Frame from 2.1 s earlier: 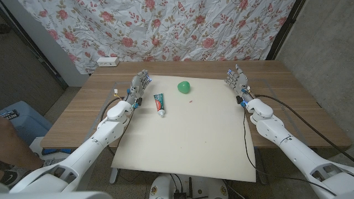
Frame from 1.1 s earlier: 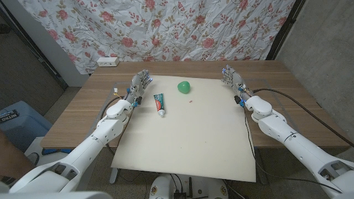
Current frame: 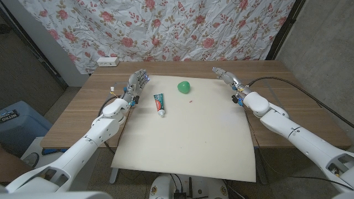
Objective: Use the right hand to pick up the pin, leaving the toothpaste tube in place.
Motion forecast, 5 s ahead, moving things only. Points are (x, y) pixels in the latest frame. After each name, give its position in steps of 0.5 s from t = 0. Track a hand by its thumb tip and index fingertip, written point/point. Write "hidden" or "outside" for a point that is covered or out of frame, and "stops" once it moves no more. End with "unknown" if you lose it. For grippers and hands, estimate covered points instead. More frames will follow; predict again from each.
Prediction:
right robot hand: (217, 78)/(213, 70) (211, 80)/(208, 71) (205, 82)/(204, 73) (199, 85)/(199, 75) (197, 89)/(196, 79) (197, 93)/(194, 83) (197, 95)/(192, 85) (196, 97)/(191, 87) (196, 98)/(191, 89) (196, 100)/(190, 91) (196, 102)/(190, 94)

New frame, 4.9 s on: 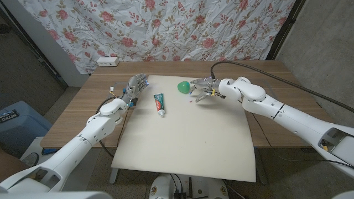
left robot hand: (147, 83)/(144, 74) (148, 84)/(146, 76) (149, 86)/(147, 77) (149, 86)/(147, 78) (148, 87)/(146, 78) (148, 87)/(146, 79) stops
right robot hand: (196, 102)/(190, 93) (196, 103)/(190, 96) (196, 104)/(189, 97) (195, 104)/(189, 98) (194, 104)/(189, 99) (193, 103)/(189, 100) (192, 103)/(190, 100) stops

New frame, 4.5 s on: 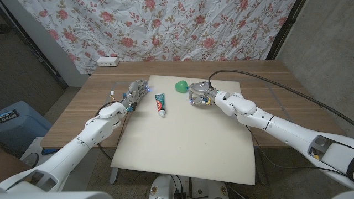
left robot hand: (148, 89)/(146, 81) (148, 90)/(146, 81) (147, 90)/(145, 82) (147, 90)/(145, 82) (146, 89)/(144, 80) (145, 88)/(144, 79) (148, 87)/(148, 78) (150, 86)/(152, 77) (154, 88)/(160, 80) (163, 90)/(164, 84) (164, 96)/(165, 89)
right robot hand: (192, 104)/(191, 102) (193, 104)/(192, 102) (194, 104)/(192, 102) (195, 103)/(193, 102) (194, 102)/(192, 101) (193, 100)/(192, 99) (194, 98)/(193, 97) stops

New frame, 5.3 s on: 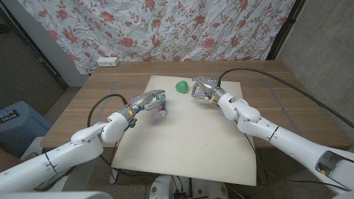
small red pin: (192, 96) (192, 96) (191, 96) (190, 96) (189, 96) (188, 96) (188, 96) (187, 96) (185, 97) (183, 98) (182, 99)
left robot hand: (164, 100)/(165, 91) (162, 105)/(163, 95) (160, 110)/(161, 99) (157, 114)/(159, 103) (154, 119)/(157, 108) (153, 122)/(156, 112) (154, 125)/(156, 115) stops
right robot hand: (192, 97)/(192, 95) (192, 97)/(192, 95) (191, 97)/(191, 95) (190, 96)/(190, 95) (189, 96)/(189, 95) (188, 96)/(188, 95) (188, 97)/(188, 95) (187, 97)/(187, 95) (185, 97)/(185, 95) (183, 98)/(184, 96) (181, 99)/(182, 97)

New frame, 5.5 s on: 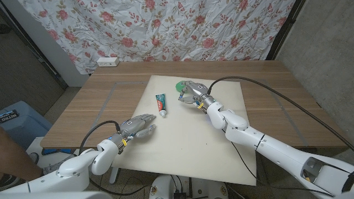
small red pin: (180, 99) (179, 101) (180, 102) (181, 104) (181, 105) (181, 106) (182, 107) stops
right robot hand: (179, 99)/(180, 98) (179, 101)/(180, 100) (180, 103)/(180, 101) (181, 105)/(181, 103) (181, 106)/(181, 104) (182, 107)/(181, 105) (182, 107)/(182, 106) stops

